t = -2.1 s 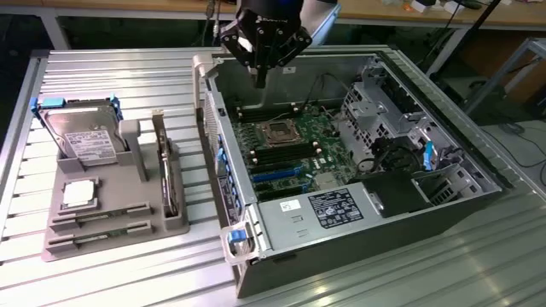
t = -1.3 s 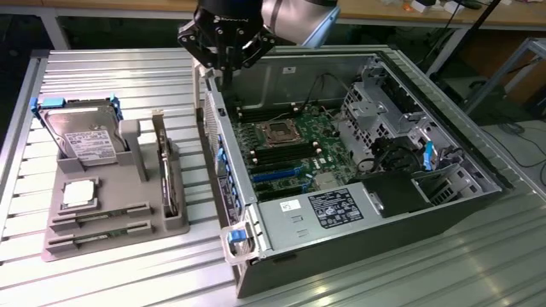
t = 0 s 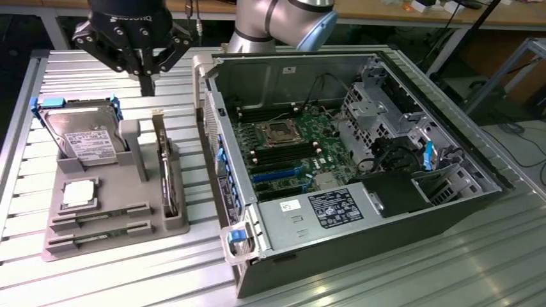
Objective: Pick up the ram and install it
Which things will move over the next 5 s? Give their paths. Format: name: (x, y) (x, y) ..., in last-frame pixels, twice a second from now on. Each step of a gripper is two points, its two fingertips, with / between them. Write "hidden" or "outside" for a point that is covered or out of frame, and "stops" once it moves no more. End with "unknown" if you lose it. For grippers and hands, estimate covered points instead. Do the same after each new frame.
gripper: (149, 92)/(149, 92) (124, 94)/(124, 94) (81, 97)/(81, 97) (72, 98)/(71, 98) (72, 98)/(71, 98) (72, 98)/(71, 98) (71, 102)/(71, 102) (76, 119)/(75, 119) (79, 128)/(79, 128) (81, 132)/(81, 132) (84, 165)/(84, 165)

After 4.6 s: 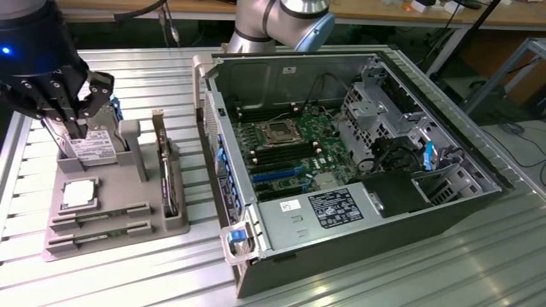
gripper: (82, 135)/(82, 135) (85, 169)/(84, 169) (86, 193)/(86, 193) (89, 202)/(89, 202) (92, 206)/(92, 206) (96, 211)/(95, 211) (103, 214)/(92, 216) (103, 214)/(92, 218) stops

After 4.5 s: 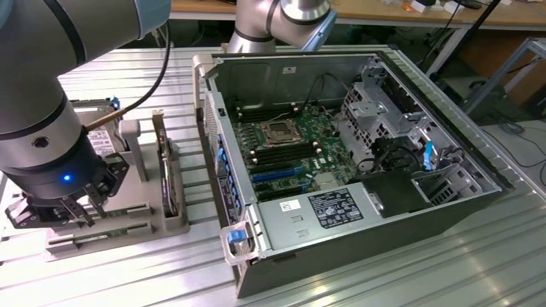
gripper: (101, 214)/(91, 220) (100, 214)/(91, 221) (99, 215)/(91, 222) (98, 215)/(91, 223) (97, 216)/(91, 225) (96, 217)/(91, 226) (96, 219)/(92, 228) (95, 220)/(93, 229) (95, 219)/(93, 232) (94, 219)/(94, 236) (94, 222)/(97, 238)

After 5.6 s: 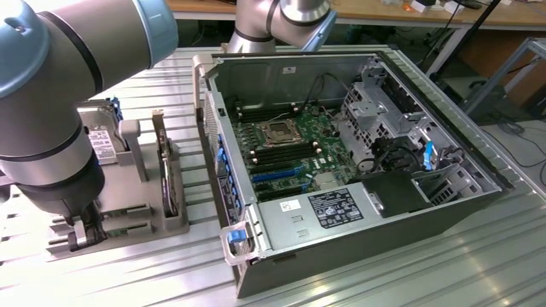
green RAM stick: (101, 235) (101, 235) (101, 235) (100, 235) (100, 235) (100, 235) (98, 233) (91, 224) (87, 214) (83, 203) (80, 192)
gripper: (95, 223)/(97, 239) (98, 225)/(99, 241) (100, 229)/(102, 245) (100, 229)/(102, 244) (101, 234)/(101, 240) (101, 235)/(101, 238) (101, 235)/(101, 238) (94, 225)/(94, 228) (87, 216)/(87, 219) (75, 199)/(75, 202) (71, 185)/(70, 189)

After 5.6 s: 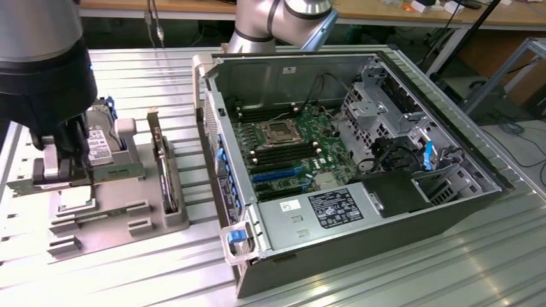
green RAM stick: (76, 179) (115, 168) (154, 157) (194, 148) (230, 141) (262, 133) (288, 123) (299, 116) (306, 110) (309, 107) (308, 106)
gripper: (85, 177)/(85, 181) (120, 160)/(120, 163) (157, 154)/(158, 158) (197, 148)/(198, 151) (230, 142)/(231, 145) (262, 134)/(263, 137) (286, 124)/(287, 126) (297, 117)/(298, 119) (305, 111)/(306, 113) (306, 108)/(307, 110) (305, 106)/(306, 108)

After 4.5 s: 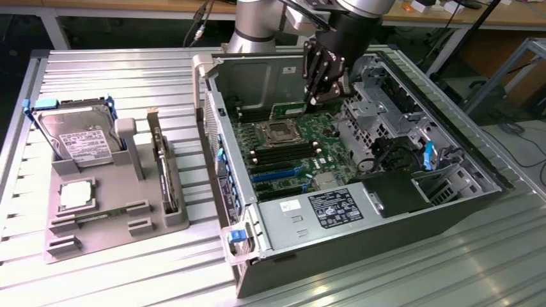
green RAM stick: (309, 107) (308, 106) (308, 106) (307, 108) (306, 109) (305, 112) (303, 116) (302, 120) (301, 122) (300, 128) (297, 135)
gripper: (306, 108)/(307, 110) (305, 106)/(306, 108) (305, 106)/(306, 108) (305, 106)/(306, 108) (304, 107)/(305, 109) (302, 114)/(303, 116) (300, 119)/(301, 121) (299, 122)/(300, 124) (299, 123)/(300, 125) (298, 130)/(299, 132) (295, 137)/(296, 139)

